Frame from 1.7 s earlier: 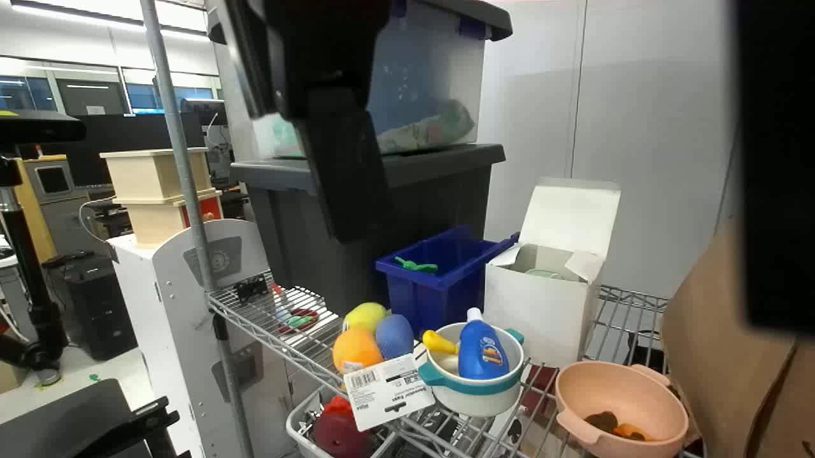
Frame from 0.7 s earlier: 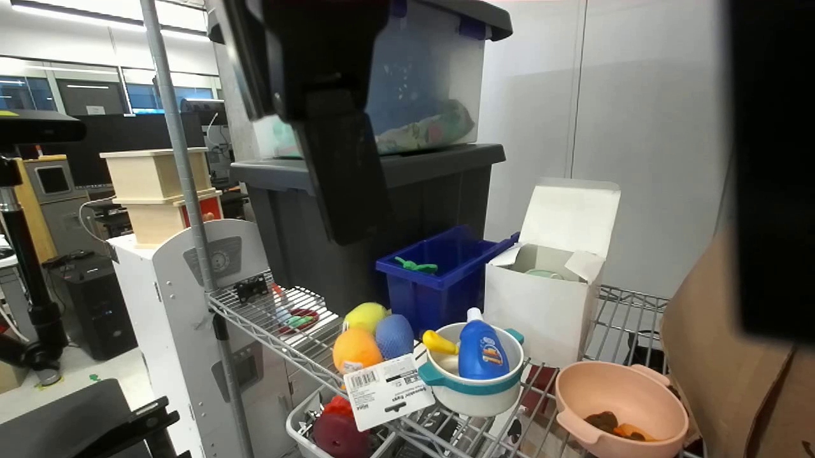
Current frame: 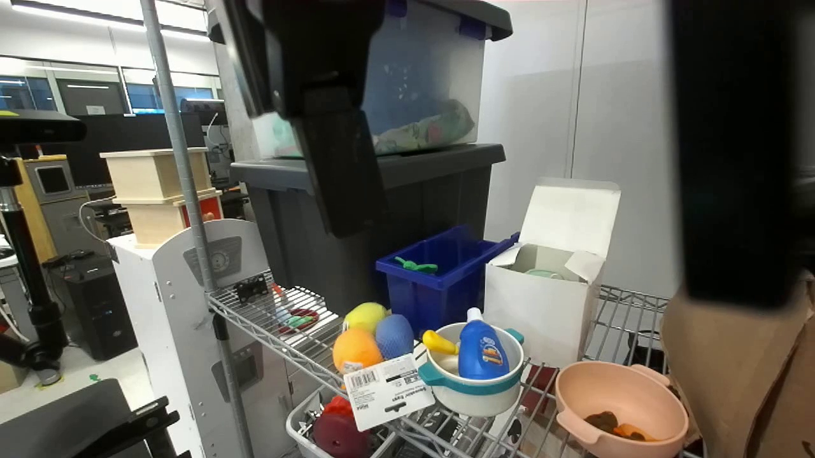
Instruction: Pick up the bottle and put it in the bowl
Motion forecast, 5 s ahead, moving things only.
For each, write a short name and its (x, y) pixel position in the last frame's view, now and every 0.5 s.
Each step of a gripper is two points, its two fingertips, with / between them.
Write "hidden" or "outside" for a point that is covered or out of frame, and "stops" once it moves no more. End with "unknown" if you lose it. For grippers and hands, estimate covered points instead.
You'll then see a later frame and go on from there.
gripper: (767, 282)/(371, 236) (490, 108)/(300, 161) outside/(56, 46) outside outside outside outside outside (226, 71)/(138, 94) (361, 190)/(273, 189) (414, 238)/(330, 232)

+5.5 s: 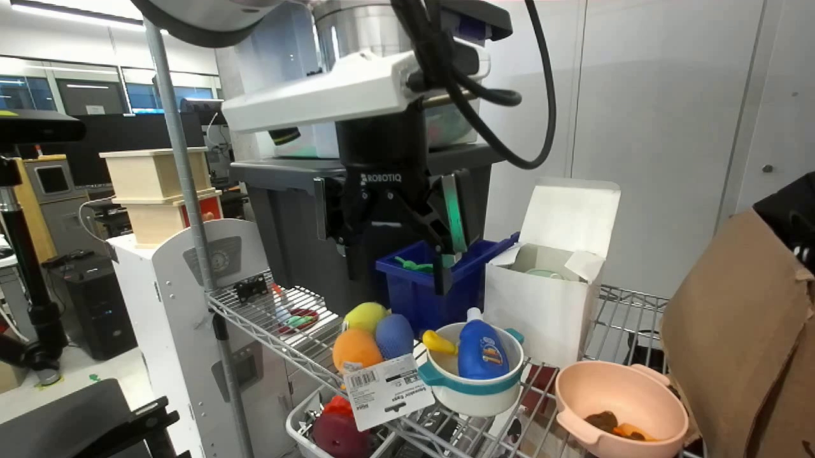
gripper: (441, 291)/(362, 279) (432, 285)/(358, 270) (430, 289)/(356, 274) (436, 294)/(363, 279) (466, 290)/(397, 277) (490, 299)/(423, 288) (503, 312)/(436, 303) (499, 325)/(434, 316) (502, 335)/(439, 326) (507, 339)/(445, 331) (507, 339)/(452, 332)

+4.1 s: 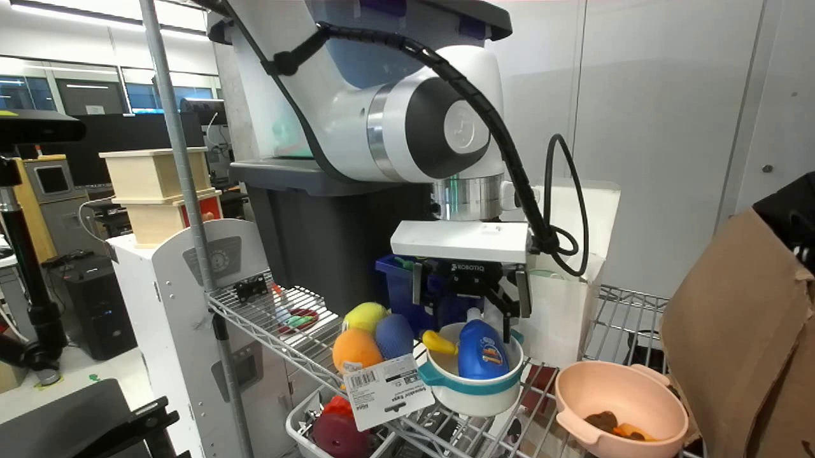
gripper: (504, 338)/(441, 329) (508, 338)/(446, 330) (503, 342)/(457, 336) (499, 338)/(464, 334) (500, 337)/(465, 333) (516, 325)/(479, 321) (534, 305)/(496, 302) (531, 307)/(479, 303) (530, 316)/(460, 310) (516, 338)/(448, 330) (508, 346)/(444, 337)

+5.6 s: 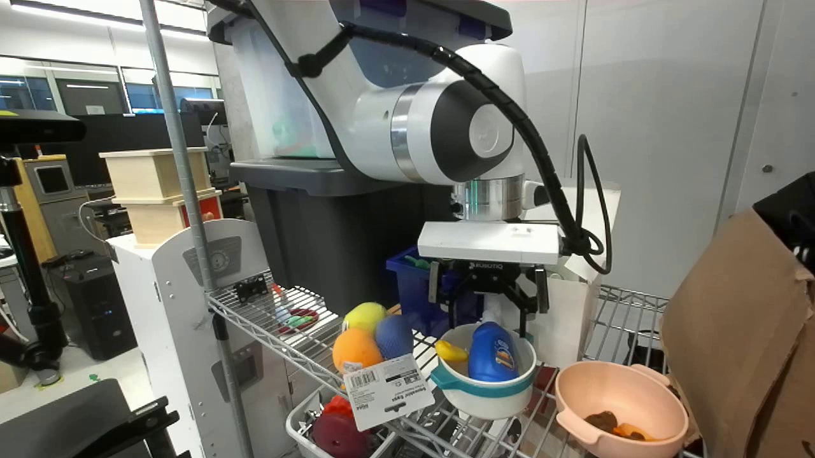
blue detergent bottle: (492, 350) (492, 350) (492, 350) (489, 356) (489, 356) (498, 351) (509, 345) (520, 337) (536, 323) (552, 313) (579, 314)
white pot with teal handles: (485, 371) (485, 371) (485, 371) (488, 379) (488, 379) (491, 380) (495, 381) (499, 382) stops
small yellow toy: (452, 351) (452, 351) (452, 351) (447, 349) (447, 352) (455, 360) (465, 368) (474, 376) (480, 378) stops
gripper: (520, 333)/(456, 326) (518, 337)/(455, 330) (518, 338)/(455, 330) (506, 342)/(462, 337) (501, 342)/(469, 338) (503, 341)/(471, 337) (513, 329)/(480, 326) (531, 310)/(496, 308) (544, 297)/(509, 295) (562, 287)/(526, 284) (589, 287)/(550, 284)

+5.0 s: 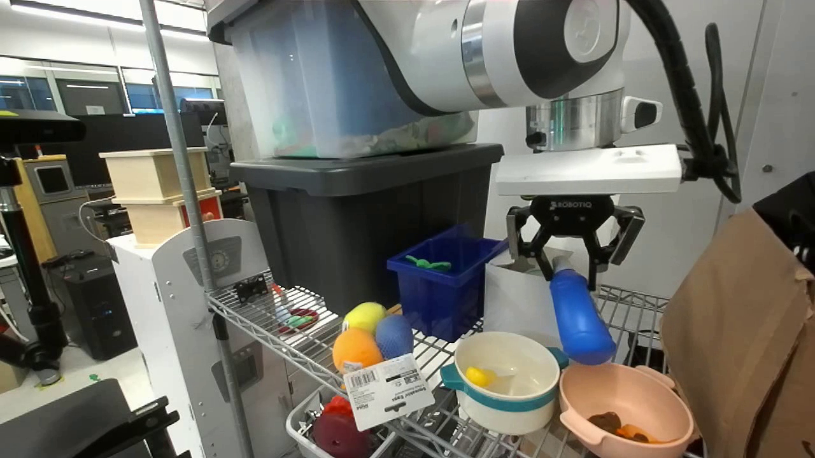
blue detergent bottle: (579, 314) (593, 328) (606, 341) (610, 372) stops
gripper: (589, 287)/(550, 284) (604, 304)/(563, 299) (616, 313)/(574, 307) (636, 315)/(574, 306) (652, 301)/(570, 292) (658, 290)/(574, 281) (622, 299)/(538, 288) (589, 270)/(501, 263) (513, 264)/(430, 259) (432, 268)/(352, 263) (395, 242)/(311, 240)

